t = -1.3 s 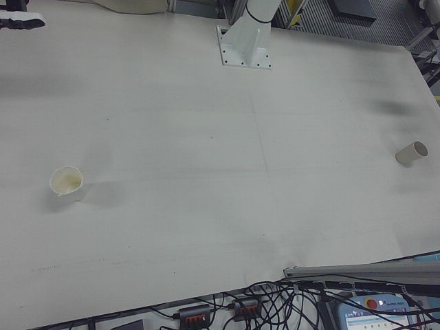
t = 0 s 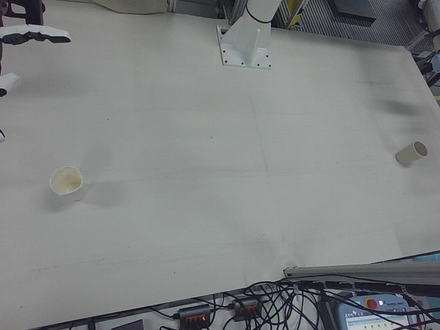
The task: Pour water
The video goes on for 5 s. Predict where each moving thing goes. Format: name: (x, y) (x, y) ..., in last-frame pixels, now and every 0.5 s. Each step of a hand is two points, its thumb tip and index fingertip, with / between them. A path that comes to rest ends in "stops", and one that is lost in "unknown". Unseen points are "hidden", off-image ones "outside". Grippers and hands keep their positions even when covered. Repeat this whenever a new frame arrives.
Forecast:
beige cylindrical cup: (411, 153) (411, 153) (411, 153) (411, 153) (411, 153) (412, 153) (415, 153) (419, 153) (422, 153) (426, 152) (429, 152)
left robot hand: (71, 38)/(21, 80) (95, 62)/(59, 105) (116, 79)/(89, 124) (122, 76)/(96, 123) (122, 75)/(95, 122) (120, 76)/(94, 124) (115, 73)/(88, 125) (101, 81)/(74, 133) (74, 105)/(49, 151) (47, 128)/(24, 170) (35, 147)/(13, 188)
right robot hand: outside outside (424, 118)/(439, 159) (413, 128)/(433, 171) (402, 133)/(417, 171) (401, 137)/(410, 161) (401, 144)/(412, 161) (403, 148)/(415, 161) (407, 150)/(419, 160) (411, 151)/(422, 159) (415, 151)/(427, 158)

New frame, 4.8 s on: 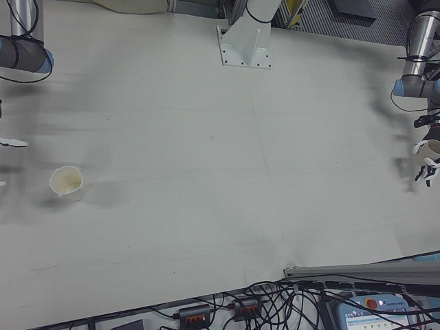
white paper cup: (68, 184) (68, 184) (76, 183) (94, 182) (124, 155) (156, 125) (188, 98) (246, 96) (300, 95) (303, 96) (289, 97)
beige cylindrical cup: (428, 152) (432, 151) (435, 148) (436, 145) (415, 143) (392, 143) (368, 141) (324, 130) (285, 121) (298, 129) (303, 134)
left robot hand: (28, 144)/(6, 183) (51, 153)/(28, 200) (79, 162)/(57, 203) (114, 172)/(95, 190) (142, 144)/(131, 159) (170, 111)/(168, 126) (200, 81)/(206, 95) (263, 80)/(279, 92) (321, 79)/(347, 89) (322, 80)/(344, 85) (309, 81)/(332, 86)
right robot hand: (414, 152)/(425, 159) (419, 150)/(431, 157) (422, 148)/(434, 154) (423, 144)/(436, 150) (402, 141)/(412, 148) (379, 139)/(386, 147) (354, 136)/(360, 146) (312, 124)/(313, 134) (274, 114)/(272, 124) (284, 123)/(287, 133) (290, 127)/(293, 137)

